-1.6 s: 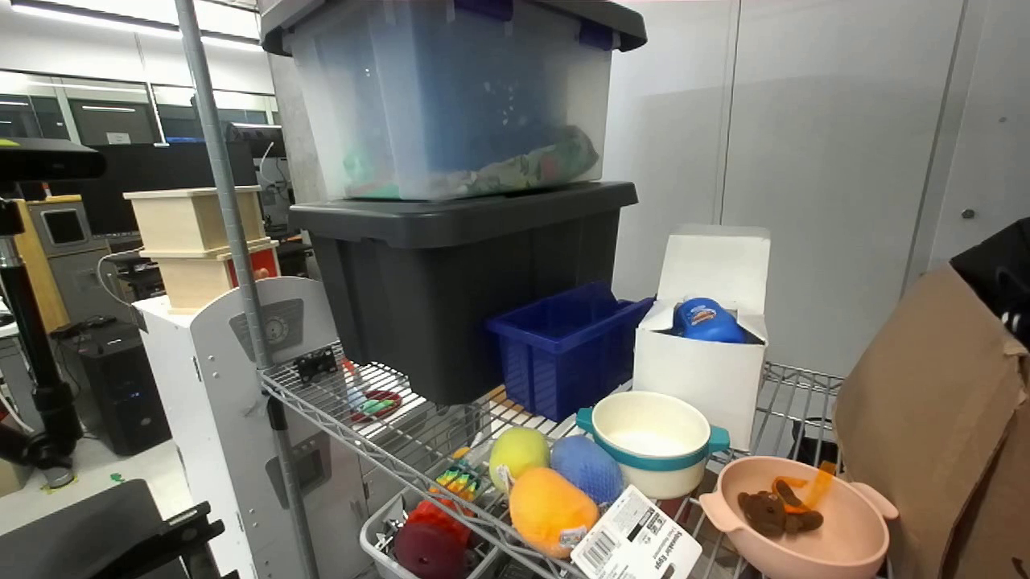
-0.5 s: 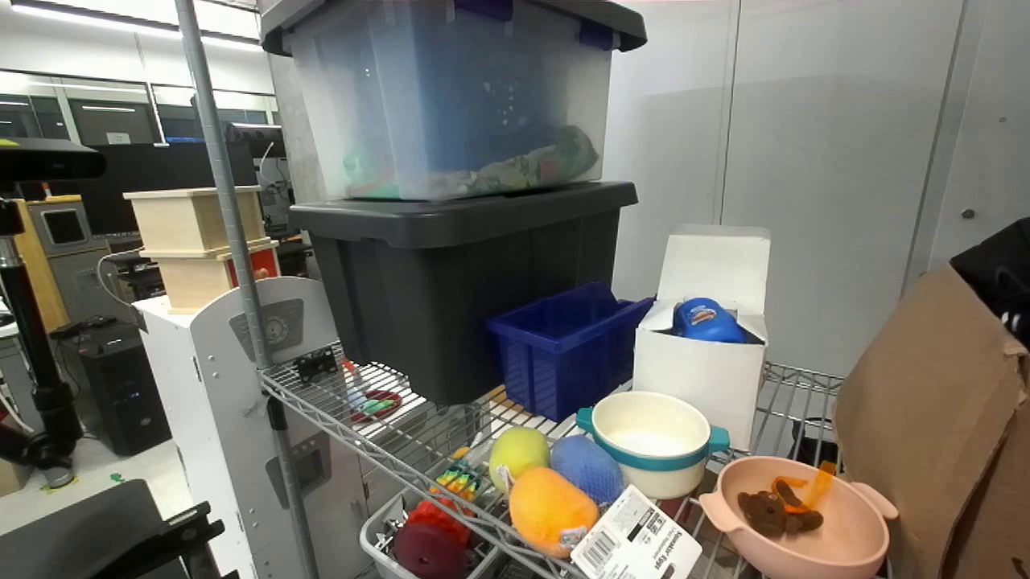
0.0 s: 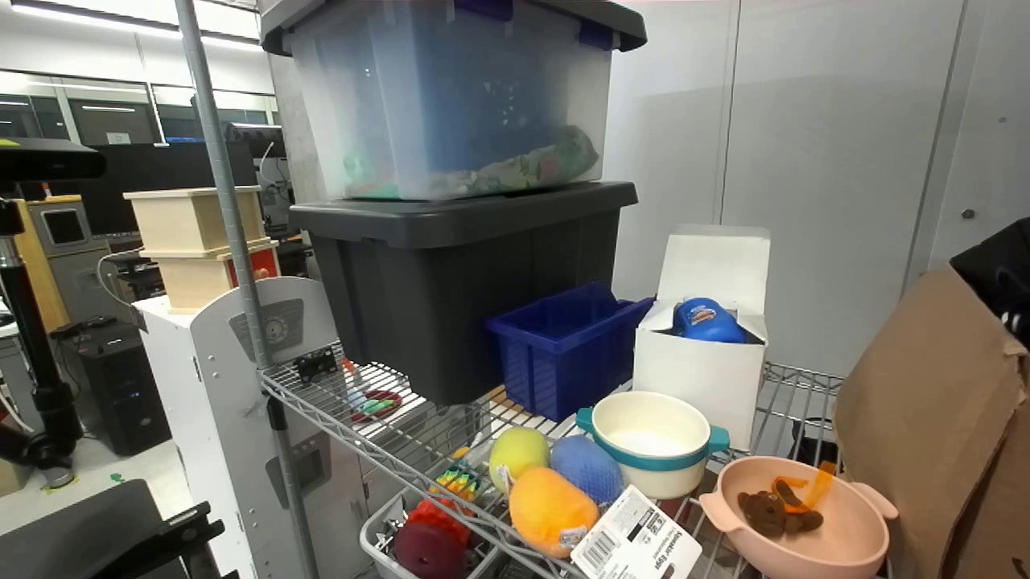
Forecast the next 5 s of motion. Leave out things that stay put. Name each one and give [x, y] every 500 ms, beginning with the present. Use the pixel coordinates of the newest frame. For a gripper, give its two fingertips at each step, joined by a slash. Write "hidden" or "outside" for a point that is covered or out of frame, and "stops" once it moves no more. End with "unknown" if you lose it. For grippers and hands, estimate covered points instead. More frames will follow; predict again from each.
gripper: outside outside outside [388, 123]/[291, 178] [441, 298]/[335, 306] [450, 304]/[339, 308] [450, 304]/[339, 308] [450, 304]/[339, 308] [450, 304]/[339, 308] [449, 307]/[338, 311] [443, 328]/[333, 327]

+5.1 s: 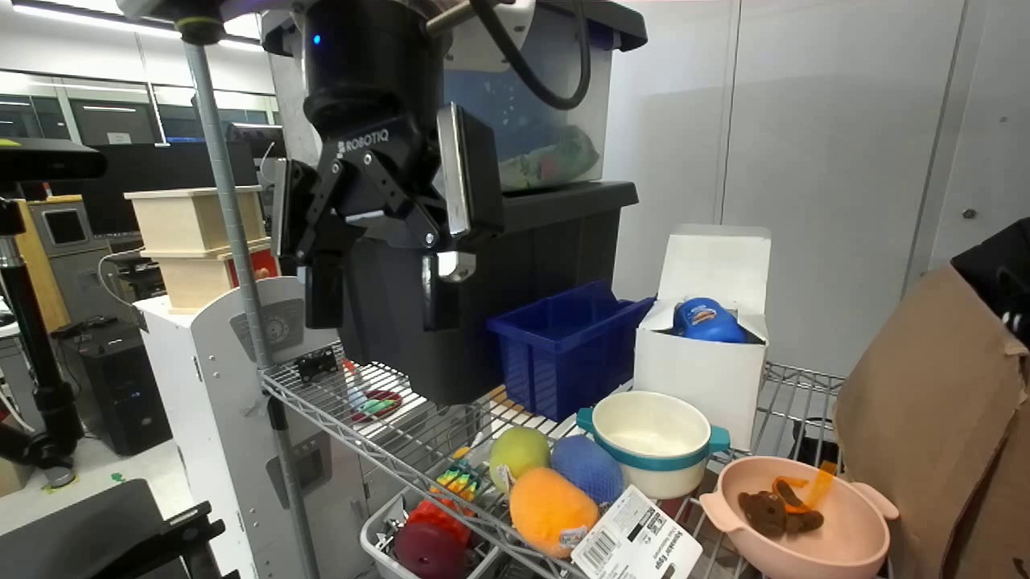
gripper: [442, 330]/[332, 329] [448, 328]/[338, 327] [472, 316]/[359, 317] [472, 315]/[359, 316] [472, 315]/[359, 316] [472, 315]/[359, 316] [470, 317]/[358, 318] [482, 300]/[369, 304] [481, 297]/[372, 300] [469, 309]/[364, 304] [469, 309]/[365, 303]

